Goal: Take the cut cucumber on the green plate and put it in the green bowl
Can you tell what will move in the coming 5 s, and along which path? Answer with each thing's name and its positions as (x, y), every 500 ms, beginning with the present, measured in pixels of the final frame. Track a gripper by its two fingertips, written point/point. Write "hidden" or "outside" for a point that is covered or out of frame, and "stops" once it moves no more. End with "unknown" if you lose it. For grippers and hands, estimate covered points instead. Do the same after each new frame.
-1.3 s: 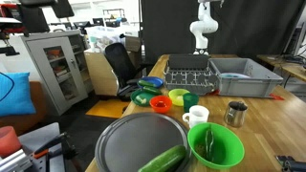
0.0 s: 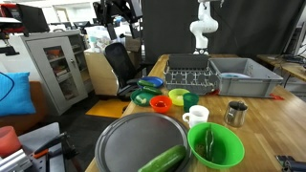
cut cucumber piece: (142, 99) (142, 99) (142, 99) (142, 99) (142, 99) (142, 99) (142, 99) (142, 99) (142, 99) (143, 95) (145, 89)
gripper: (135, 38)/(115, 39) (136, 37)/(116, 38) (132, 35)/(112, 38) (131, 58)/(112, 61) (133, 61)/(114, 64) (132, 63)/(114, 65) (141, 82)/(126, 86) (144, 92)/(130, 96) (145, 96)/(131, 100) (142, 99)/(136, 101) (145, 95)/(139, 97)

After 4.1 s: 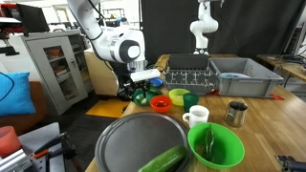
cut cucumber piece: (142, 99) (144, 93) (146, 87) (151, 77) (159, 71) (163, 70) (194, 84) (214, 112) (218, 127) (220, 139) (221, 150)
gripper: (144, 97)/(133, 101) (142, 99)/(136, 101) (147, 91)/(141, 93) (152, 74)/(145, 77) (169, 66)/(160, 70) (167, 67)/(158, 70) (200, 77)/(190, 78) (224, 112)/(213, 110) (229, 134)/(218, 131) (225, 140)/(212, 135) (238, 108)/(216, 108)

